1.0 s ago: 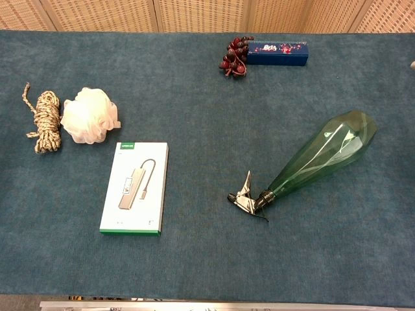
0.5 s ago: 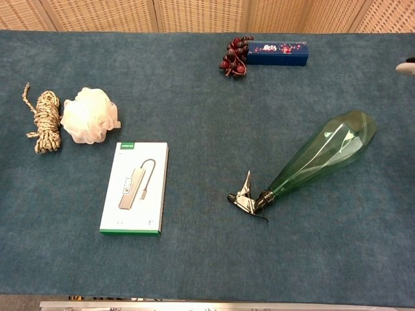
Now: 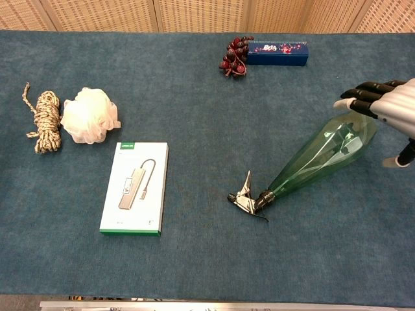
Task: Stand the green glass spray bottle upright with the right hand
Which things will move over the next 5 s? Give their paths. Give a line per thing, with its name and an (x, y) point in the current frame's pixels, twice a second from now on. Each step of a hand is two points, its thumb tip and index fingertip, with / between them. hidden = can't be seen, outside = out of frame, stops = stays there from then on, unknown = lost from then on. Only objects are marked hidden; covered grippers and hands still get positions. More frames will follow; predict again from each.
green glass spray bottle: (313, 161) (313, 161) (313, 161) (313, 161) (313, 161) (313, 161) (309, 161) (292, 135) (290, 87) (302, 79) (317, 80)
right robot hand: (383, 163)/(334, 105) (349, 172)/(295, 126) (333, 181)/(277, 142) (331, 183)/(275, 146) (327, 183)/(279, 150) (322, 183)/(285, 159) (318, 182)/(285, 154) (296, 160)/(276, 121) (286, 123)/(289, 70) (292, 114)/(309, 60) (306, 107)/(330, 61)

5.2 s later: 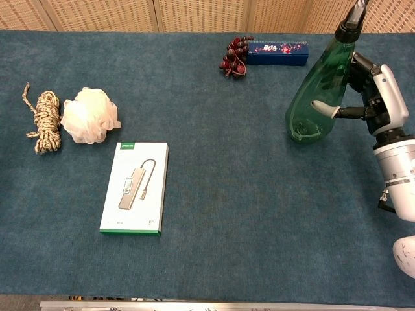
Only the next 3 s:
green glass spray bottle: (323, 80) (329, 86) (326, 84) (301, 74) (259, 74) (247, 81) (253, 81)
right robot hand: (312, 104)/(339, 61) (316, 112)/(341, 65) (316, 119)/(334, 55) (318, 122)/(343, 45) (316, 126)/(336, 44) (319, 133)/(324, 49) (326, 137)/(313, 62)

